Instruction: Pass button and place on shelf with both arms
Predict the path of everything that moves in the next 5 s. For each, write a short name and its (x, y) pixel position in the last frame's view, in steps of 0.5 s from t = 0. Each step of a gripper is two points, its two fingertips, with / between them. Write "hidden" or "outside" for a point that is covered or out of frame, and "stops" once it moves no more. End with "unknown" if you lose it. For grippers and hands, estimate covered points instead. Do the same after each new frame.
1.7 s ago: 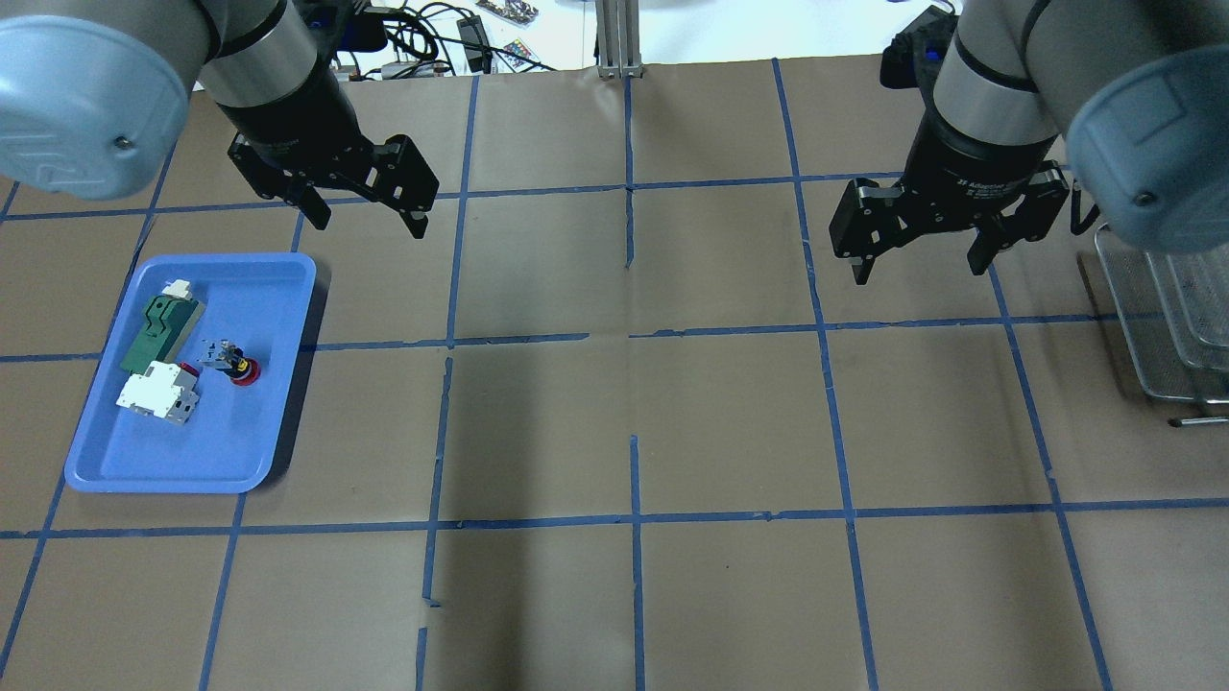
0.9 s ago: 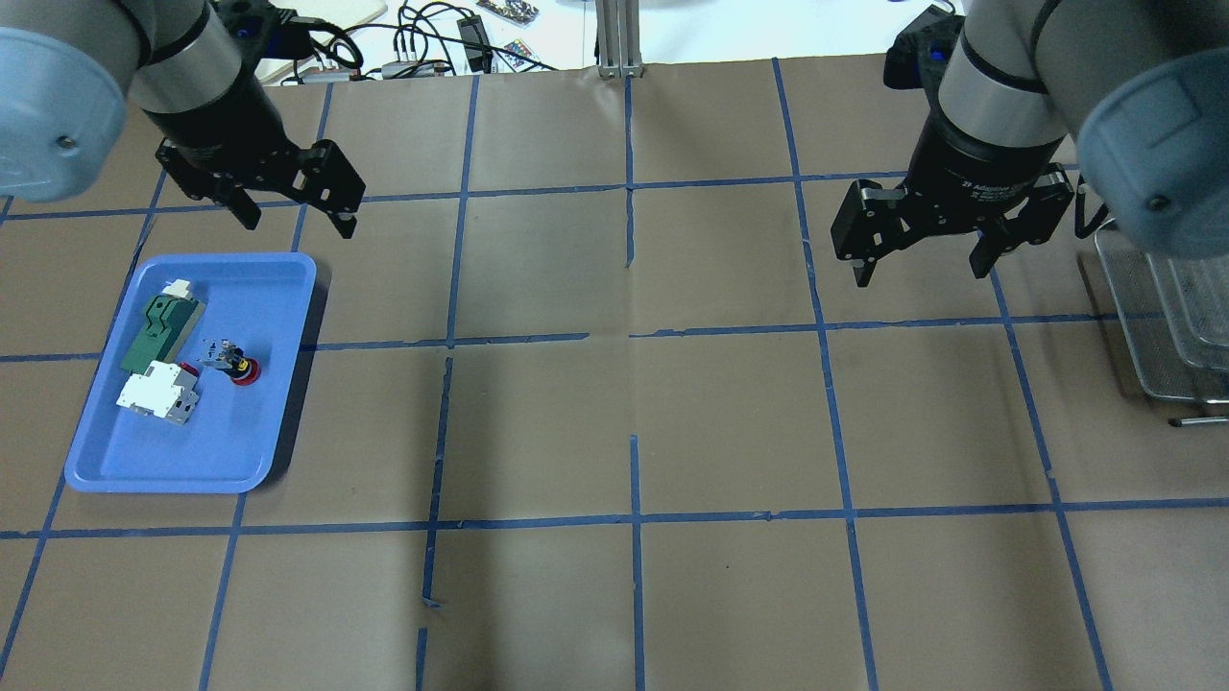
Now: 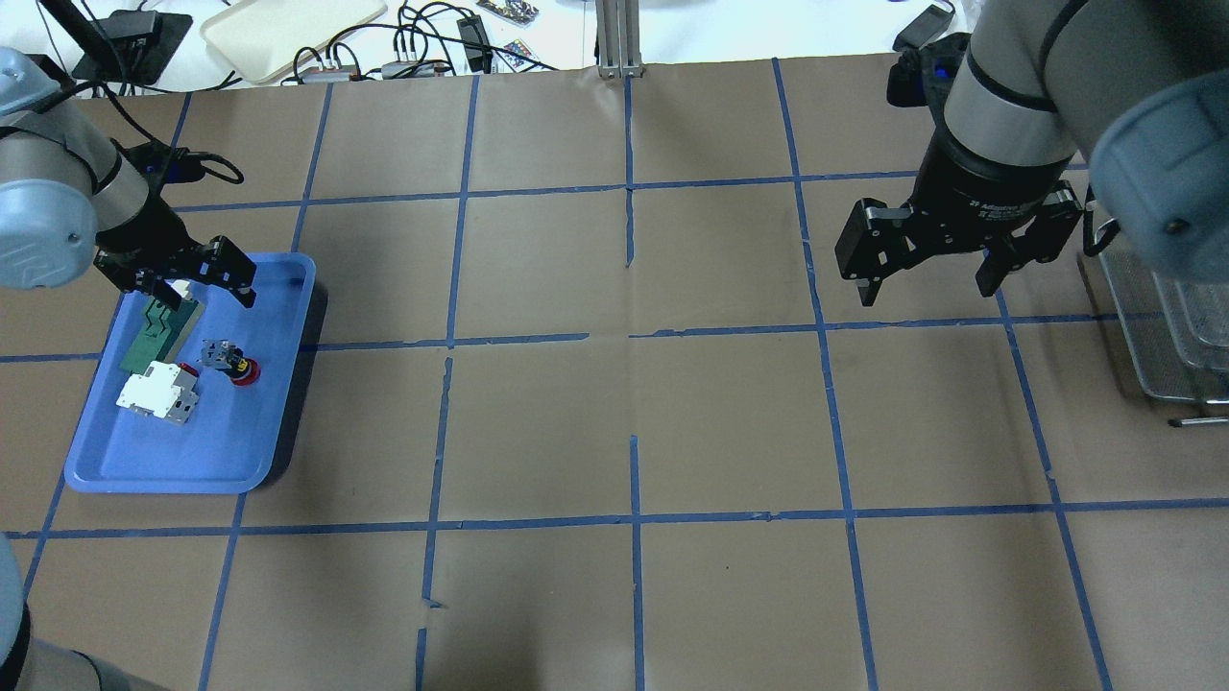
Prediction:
red push button: (232, 363) (232, 363) (232, 363) (320, 322) (410, 281) (506, 239) (629, 206) (705, 176) (723, 172) (733, 175) (737, 177)
robot's left gripper: (182, 304)/(251, 301) (184, 339)/(249, 333) (205, 352)/(247, 347) (219, 344)/(246, 341) (307, 295)/(329, 284) (486, 237)/(502, 218) (617, 203)/(634, 175) (679, 180)/(699, 150) (707, 188)/(726, 158) stops
robot's right gripper: (870, 296)/(980, 289) (867, 311)/(977, 303) (864, 306)/(974, 302) (820, 273)/(925, 284) (785, 262)/(885, 291) (803, 231)/(889, 283) (796, 184)/(854, 270) (775, 134)/(810, 229) (756, 116)/(783, 209) (754, 129)/(777, 217) (747, 136)/(769, 222)

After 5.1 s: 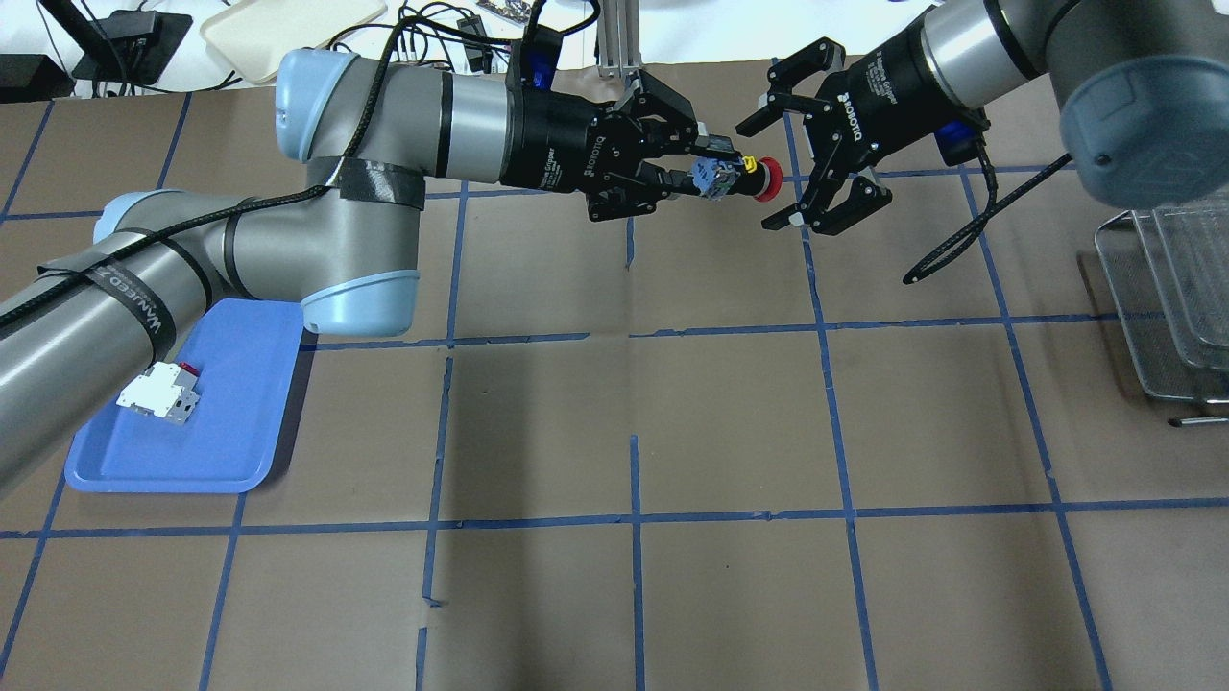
red push button: (737, 177) (737, 177) (739, 177) (746, 170) (774, 163) (874, 157) (1043, 176) hidden hidden hidden hidden
robot's left gripper: (713, 184)/(731, 152) (713, 183)/(732, 151) (715, 184)/(733, 152) (706, 190)/(735, 138) (678, 187)/(717, 106) (617, 155)/(654, 67) (573, 164)/(624, 86) (475, 203)/(551, 154) (381, 233)/(472, 223) (352, 227)/(444, 232) (343, 224)/(436, 229)
robot's right gripper: (745, 137)/(767, 223) (729, 147)/(752, 230) (725, 177)/(736, 214) (729, 190)/(731, 199) (741, 186)/(743, 193) (846, 168)/(850, 175) (1022, 178)/(1027, 182) (1146, 169)/(1152, 171) outside outside outside

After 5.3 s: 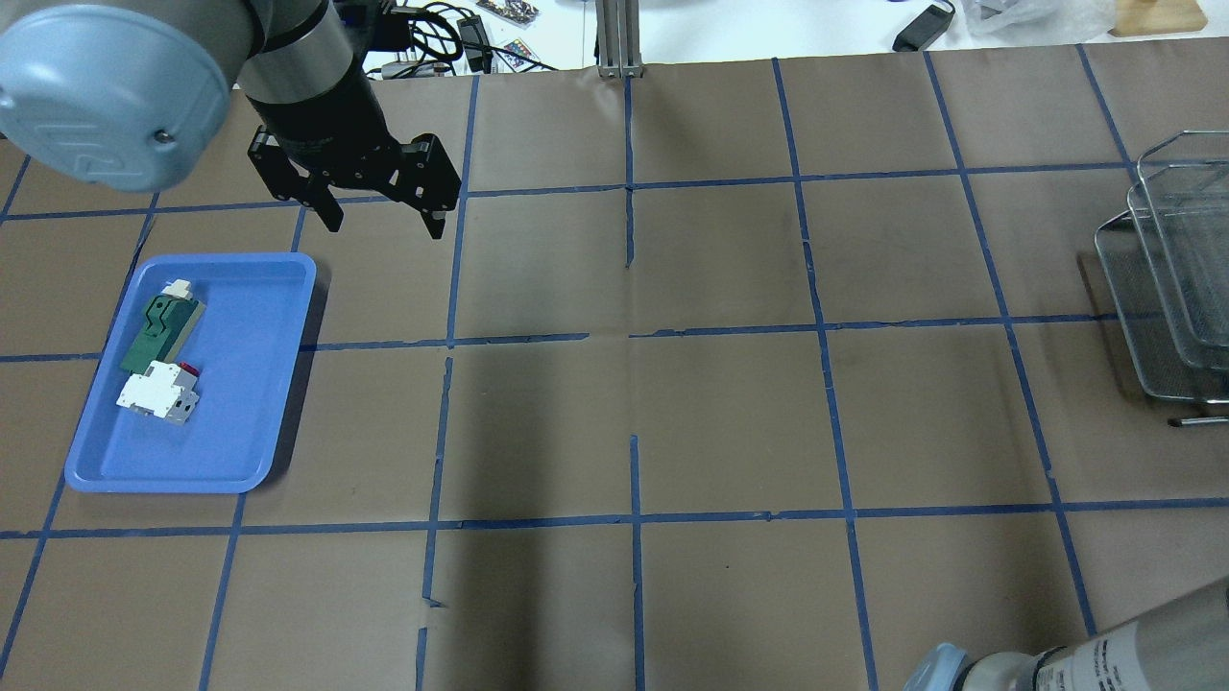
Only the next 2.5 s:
robot's right gripper: outside outside (997, 171)/(1105, 175) (851, 230)/(960, 227) (876, 259)/(987, 265) (890, 264)/(1005, 277)

